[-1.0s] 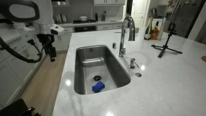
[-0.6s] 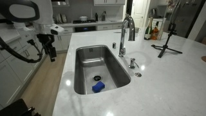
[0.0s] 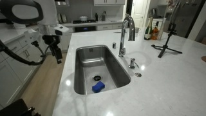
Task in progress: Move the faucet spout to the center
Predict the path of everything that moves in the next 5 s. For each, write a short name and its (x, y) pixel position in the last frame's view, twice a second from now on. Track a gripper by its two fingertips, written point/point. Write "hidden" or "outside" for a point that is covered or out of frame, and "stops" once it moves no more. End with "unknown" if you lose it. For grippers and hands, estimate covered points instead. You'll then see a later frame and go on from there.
chrome faucet spout: (127, 29) (127, 29) (127, 29) (127, 29) (127, 29) (127, 29) (127, 29) (127, 29) (127, 29) (126, 29) (120, 28)
gripper: (60, 63)/(55, 56) (76, 65)/(72, 58) (90, 61)/(87, 55) (103, 58)/(101, 53) (123, 49)/(118, 46) (144, 39)/(135, 41) (147, 32)/(137, 36) (150, 23)/(141, 30) (154, 26)/(144, 33) (154, 26)/(143, 29) (140, 25)/(129, 25)

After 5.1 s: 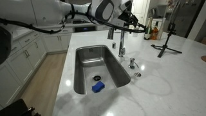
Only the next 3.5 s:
chrome faucet spout: (118, 28) (116, 27) (115, 27) stops
gripper: (136, 26)/(125, 26) (128, 30)/(117, 29) (116, 30)/(107, 27) (112, 30)/(103, 27) (105, 31)/(97, 29) (93, 30)/(84, 27) (77, 19)/(67, 18) (73, 16)/(62, 16)

